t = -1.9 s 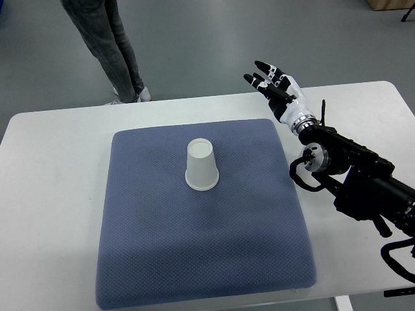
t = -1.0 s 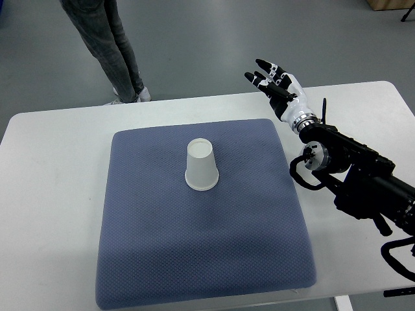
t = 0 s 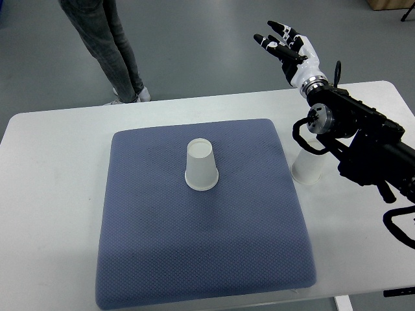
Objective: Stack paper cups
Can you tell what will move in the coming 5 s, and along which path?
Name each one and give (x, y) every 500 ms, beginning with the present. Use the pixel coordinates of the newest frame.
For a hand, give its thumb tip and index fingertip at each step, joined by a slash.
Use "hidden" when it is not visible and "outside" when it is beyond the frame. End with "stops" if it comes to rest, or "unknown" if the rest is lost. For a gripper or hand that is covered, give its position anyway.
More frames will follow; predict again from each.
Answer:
white paper cup: (309, 163) (309, 163) (309, 163) (309, 163) (309, 163) (309, 163) (313, 163) (314, 164) (315, 165) (314, 159) (294, 126)
black and white robot hand: (254, 36)/(268, 22) (281, 64)/(281, 48) (308, 92)/(293, 75) (330, 123)/(304, 105) (328, 155)/(305, 140) (323, 163)/(302, 149) (322, 171)/(302, 156) (320, 178)/(301, 163) (315, 175)/(300, 163) (311, 166)/(300, 157) (292, 134)/(278, 126)

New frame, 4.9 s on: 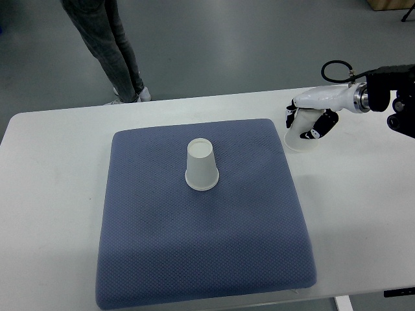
white paper cup: (303, 128) (255, 119) (238, 123) (220, 128) (203, 132) (201, 137) (202, 146) (201, 157) (201, 162) stops
black and white robot hand: (301, 136)/(288, 128) (253, 127)/(237, 120) (236, 131)/(220, 124) (219, 136)/(203, 129) (202, 140)/(185, 133) (199, 145)/(183, 139) (200, 152)/(181, 146) (206, 154)/(182, 144) (200, 126)/(173, 109) (168, 38)/(158, 2) (219, 6)/(227, 0)

